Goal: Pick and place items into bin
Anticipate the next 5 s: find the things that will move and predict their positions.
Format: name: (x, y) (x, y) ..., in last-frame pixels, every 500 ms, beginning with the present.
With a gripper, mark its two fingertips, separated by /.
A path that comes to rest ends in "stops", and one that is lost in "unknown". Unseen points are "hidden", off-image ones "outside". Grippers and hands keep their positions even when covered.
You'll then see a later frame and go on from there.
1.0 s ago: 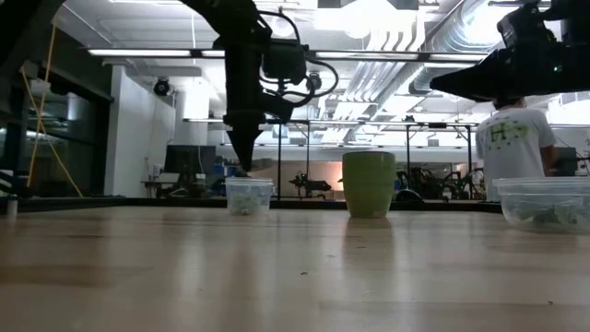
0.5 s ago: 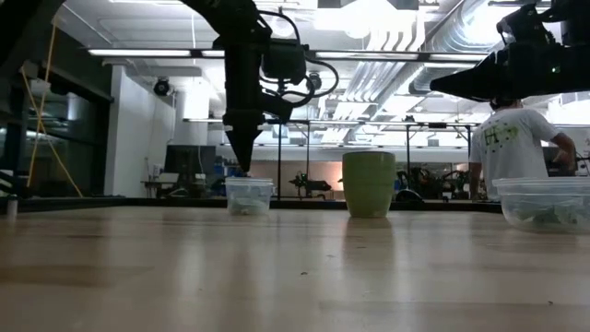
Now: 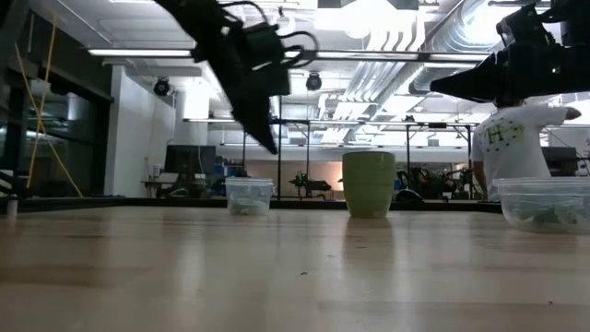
robot's left gripper: (274, 153)/(273, 152) (221, 113)/(221, 112) (173, 95)/(172, 94) (159, 94)/(156, 91) (157, 94)/(154, 91) (154, 100)/(152, 99) (154, 101)/(152, 99) (158, 104)/(147, 96) stops
robot's right gripper: (430, 84)/(429, 86) (430, 81)/(429, 82) (433, 96)/(431, 98) (447, 108)/(443, 111) (463, 79)/(456, 86) stops

